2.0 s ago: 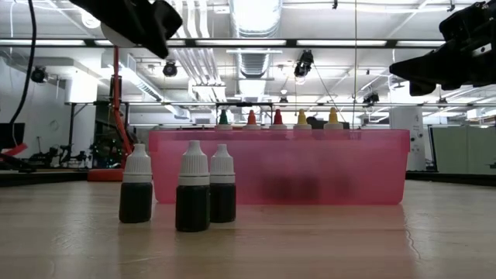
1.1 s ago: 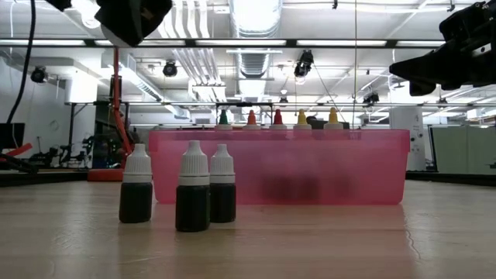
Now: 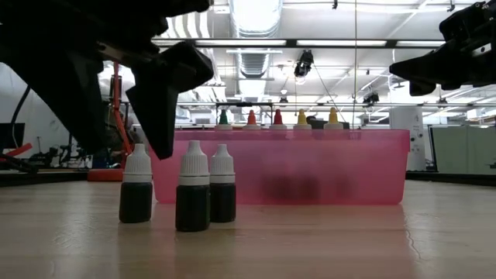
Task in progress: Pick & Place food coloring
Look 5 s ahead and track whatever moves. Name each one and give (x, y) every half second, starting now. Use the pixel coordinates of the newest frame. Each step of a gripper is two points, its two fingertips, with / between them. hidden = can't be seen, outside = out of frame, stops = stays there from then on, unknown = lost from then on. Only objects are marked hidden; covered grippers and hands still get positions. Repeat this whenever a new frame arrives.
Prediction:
dark green food coloring bottle with white cap: (136, 184) (136, 184) (136, 184) (136, 184) (136, 184) (136, 184) (142, 164) (171, 67) (229, 97) (247, 127) hidden
robot's left gripper: (168, 139)/(118, 136) (171, 148)/(125, 147) (173, 163)/(124, 164) (163, 163)/(130, 162) (169, 159)/(140, 158) (162, 163)/(139, 163) (160, 157)/(151, 156) (184, 63)/(178, 59) (232, 89)/(229, 87) (248, 120)/(244, 121) (245, 143)/(240, 144)

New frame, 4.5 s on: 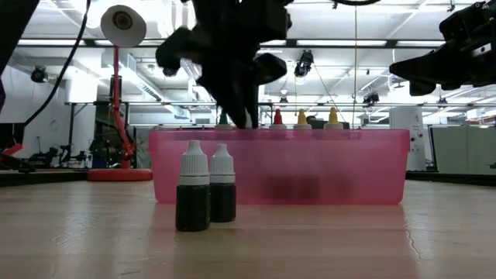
robot's left gripper: (248, 120)/(244, 121) (245, 143)/(240, 144) (240, 140)/(235, 141) (236, 126)/(230, 127) (265, 114)/(260, 114) (258, 148)/(252, 149) (257, 154)/(251, 155) (260, 159)/(255, 160) (263, 159)/(255, 161) (266, 158)/(256, 161) (270, 154)/(260, 157)

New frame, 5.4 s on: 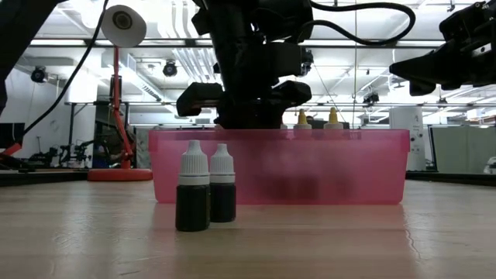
robot's left gripper: (269, 154)/(260, 157) (263, 156)/(254, 158) (267, 150)/(258, 152) (261, 132)/(253, 134) (247, 76)/(238, 75) (169, 36)/(162, 24) (120, 8)/outside outside outside outside outside

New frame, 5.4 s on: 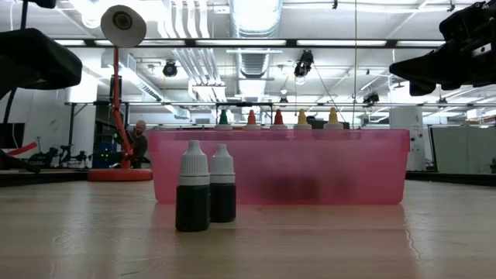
red food coloring bottle with white cap: hidden hidden hidden hidden hidden (144, 64) (207, 90) (219, 107) (230, 129) hidden hidden
robot's left gripper: outside outside outside outside (2, 56)/outside (172, 62)/(168, 58) (212, 88)/(207, 87) (220, 99)/(214, 99) (229, 132)/(222, 133) (243, 156)/(236, 157) (237, 165)/(231, 166)

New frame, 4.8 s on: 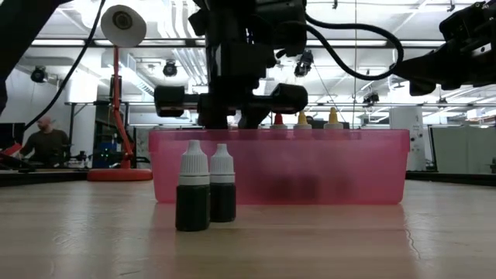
robot's left gripper: (240, 162)/(233, 163) (240, 168)/(233, 169) (242, 168)/(236, 169) (248, 167)/(233, 169) (250, 164)/(234, 166) (248, 152)/(233, 153) (234, 133)/(219, 133) (225, 86)/(207, 83) (208, 48)/(195, 33) (181, 18)/outside outside

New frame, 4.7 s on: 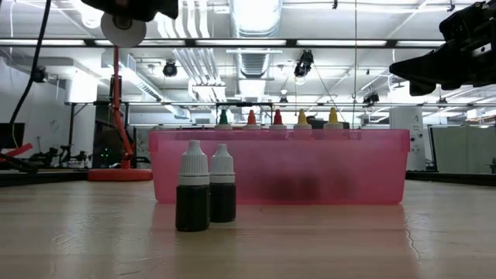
robot's left gripper: (181, 7)/outside outside outside (211, 11)/outside (208, 63)/(233, 43) (202, 114)/(225, 102) (199, 132)/(220, 123) (187, 135)/(206, 125) (178, 135)/(196, 126) (161, 136)/(196, 116) (191, 137)/(228, 118)

